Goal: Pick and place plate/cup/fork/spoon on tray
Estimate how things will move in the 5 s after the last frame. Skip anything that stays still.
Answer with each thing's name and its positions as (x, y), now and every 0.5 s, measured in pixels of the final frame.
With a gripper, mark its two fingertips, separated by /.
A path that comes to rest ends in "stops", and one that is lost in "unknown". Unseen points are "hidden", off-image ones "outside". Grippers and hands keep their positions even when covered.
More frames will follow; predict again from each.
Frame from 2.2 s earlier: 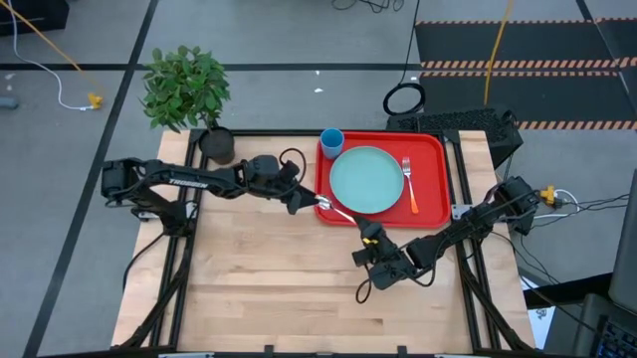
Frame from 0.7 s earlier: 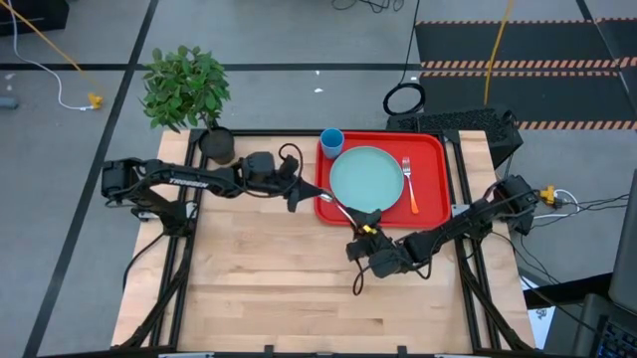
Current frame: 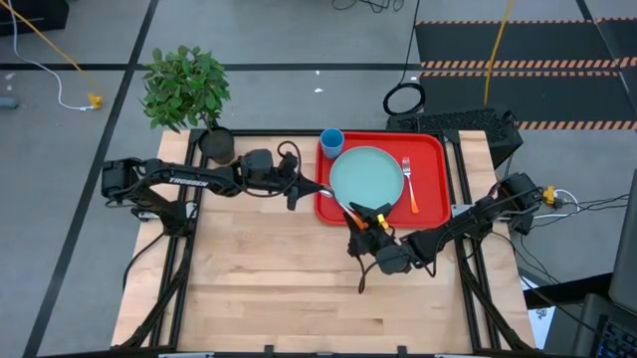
spoon with orange handle: (342, 208) (344, 202) (345, 198) (344, 199) (345, 200) (347, 198) (349, 197) (381, 191) (414, 185) (428, 186) (428, 186)
robot's left gripper: (322, 189)/(322, 189) (322, 183)/(322, 183) (322, 180)/(322, 180) (323, 182)/(323, 182) (323, 183)/(323, 183) (322, 180)/(323, 184) (303, 169)/(303, 186) (284, 166)/(286, 183) stops
robot's right gripper: (345, 211)/(351, 202) (346, 208)/(351, 201) (347, 204)/(352, 198) (348, 201)/(351, 198) (349, 200)/(350, 199) (350, 200)/(350, 199) (353, 199)/(354, 198) (369, 190)/(370, 189) (415, 184)/(416, 183) (430, 186)/(431, 186) (431, 185)/(432, 184)

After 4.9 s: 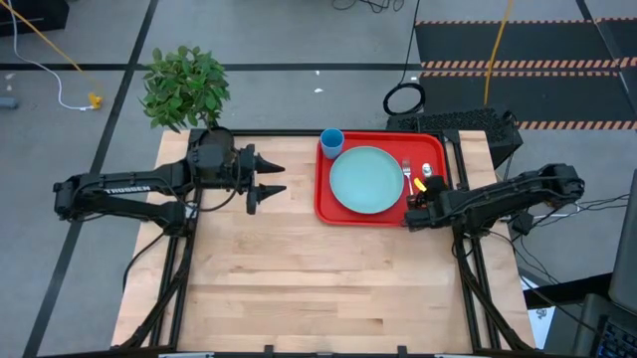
robot's right gripper: (431, 185)/(432, 185) (426, 182)/(427, 181) (424, 182)/(425, 181) (425, 189)/(426, 189) (425, 189)/(426, 189) (425, 189)/(426, 189) (423, 191)/(427, 189) (422, 191)/(428, 189) (420, 193)/(425, 192) (418, 198)/(422, 197) (423, 201)/(423, 201)

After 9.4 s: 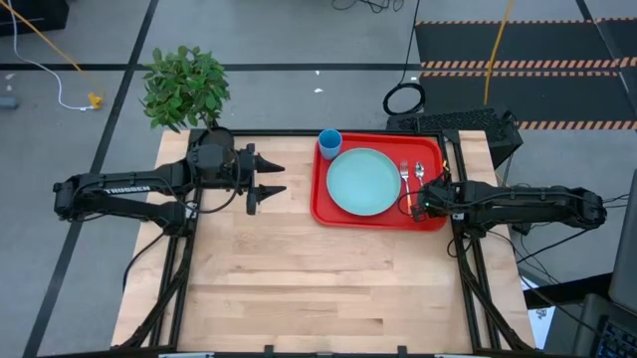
robot's left gripper: (285, 169)/(286, 188) (285, 169)/(286, 188) (285, 169)/(286, 188) (282, 164)/(285, 183) (279, 162)/(282, 173) (279, 166)/(279, 167) (282, 163)/(282, 165) (280, 166)/(281, 167) (271, 180)/(271, 180) stops
robot's right gripper: (428, 208)/(428, 208) (425, 207)/(425, 207) (419, 202)/(419, 202) (395, 179)/(395, 179) (390, 179)/(390, 179) (388, 192)/(388, 192) (391, 194)/(391, 194) (394, 192)/(394, 192) (398, 201)/(398, 201) (398, 202)/(398, 202) (398, 213)/(398, 213)

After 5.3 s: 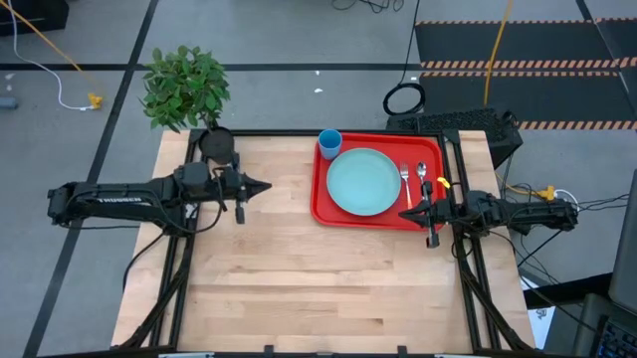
robot's left gripper: (272, 185)/(272, 185) (271, 202)/(271, 202) (270, 200)/(270, 200) (268, 215)/(268, 216) (265, 208)/(265, 208) (259, 209)/(259, 209) (258, 209)/(258, 209) (250, 210)/(250, 210) stops

